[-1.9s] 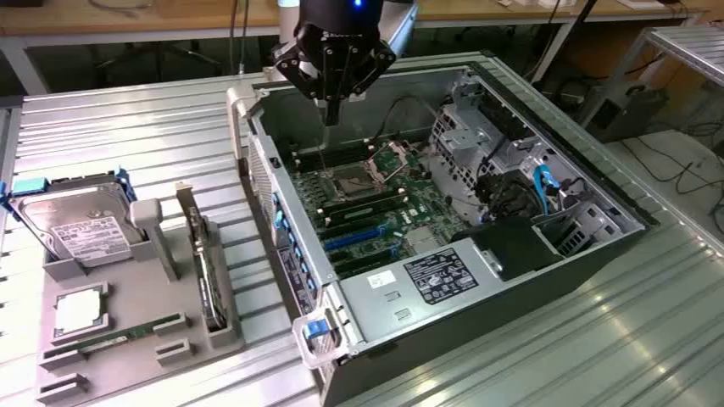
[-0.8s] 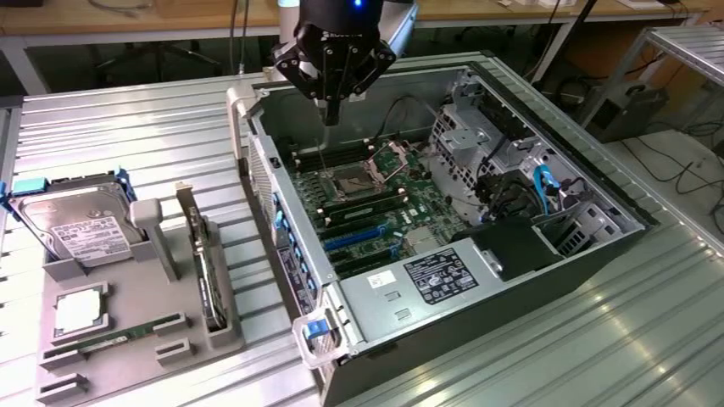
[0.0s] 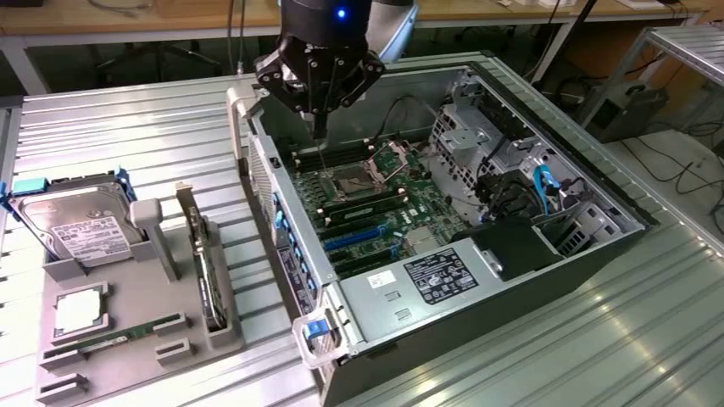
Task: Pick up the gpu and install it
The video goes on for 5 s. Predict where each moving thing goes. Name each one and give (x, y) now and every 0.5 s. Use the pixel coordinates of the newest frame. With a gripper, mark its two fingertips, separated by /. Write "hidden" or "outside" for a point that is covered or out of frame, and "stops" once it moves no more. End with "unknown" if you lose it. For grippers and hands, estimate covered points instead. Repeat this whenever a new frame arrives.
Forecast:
gripper: (319, 134)/(319, 134) (308, 142)/(307, 142) (292, 150)/(291, 150) (275, 158)/(275, 158) (252, 168)/(252, 168) (230, 178)/(230, 178) (207, 188)/(206, 188) (188, 198)/(187, 198) stops

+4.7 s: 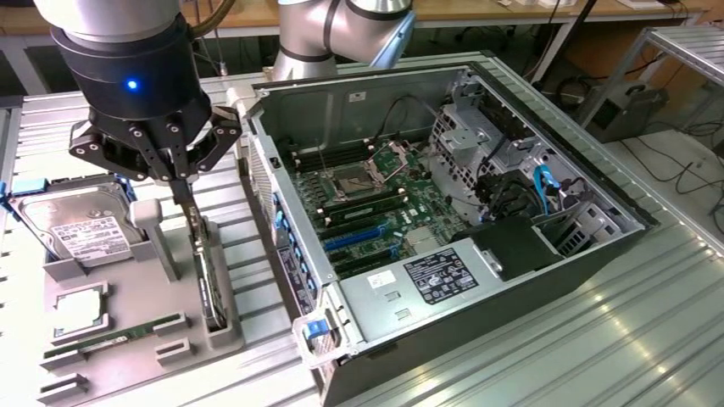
gripper: (187, 199)/(187, 199) (187, 199)/(187, 199) (187, 199)/(187, 199) (189, 198)/(185, 199) (204, 195)/(169, 202) (206, 201)/(172, 208) (204, 211)/(169, 217) (204, 220)/(171, 227) (207, 228)/(174, 235) (208, 234)/(176, 241) (207, 240)/(175, 247)

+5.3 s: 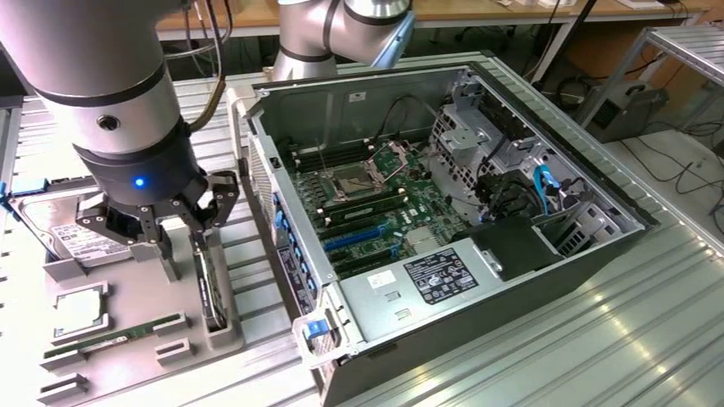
gripper: (205, 246)/(173, 253) (206, 252)/(176, 259) (210, 256)/(180, 264) (214, 263)/(184, 270) (215, 268)/(187, 275) stops

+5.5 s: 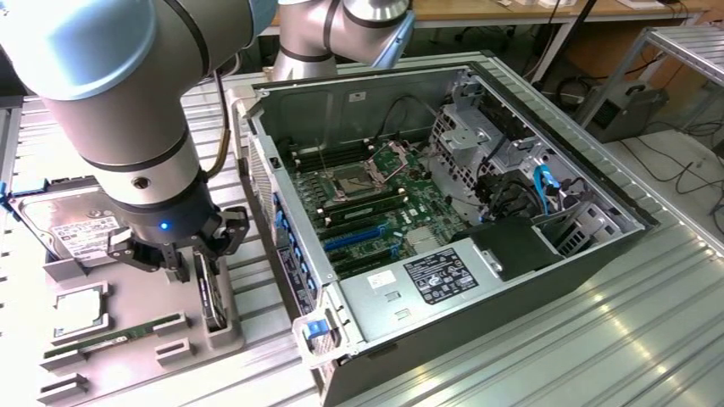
graphics card with metal bracket: (205, 267) (203, 267) (202, 268) (202, 268) (204, 265) (205, 262) (204, 258) (202, 254) (201, 249) (199, 244) (196, 232)
gripper: (218, 270)/(189, 277) (211, 272)/(196, 276) (211, 272)/(197, 276) (211, 272)/(196, 276) (213, 268)/(199, 272) (214, 262)/(200, 266) (213, 259)/(198, 263) (211, 255)/(196, 260) (210, 249)/(195, 254) (209, 240)/(193, 245) (206, 226)/(190, 230)

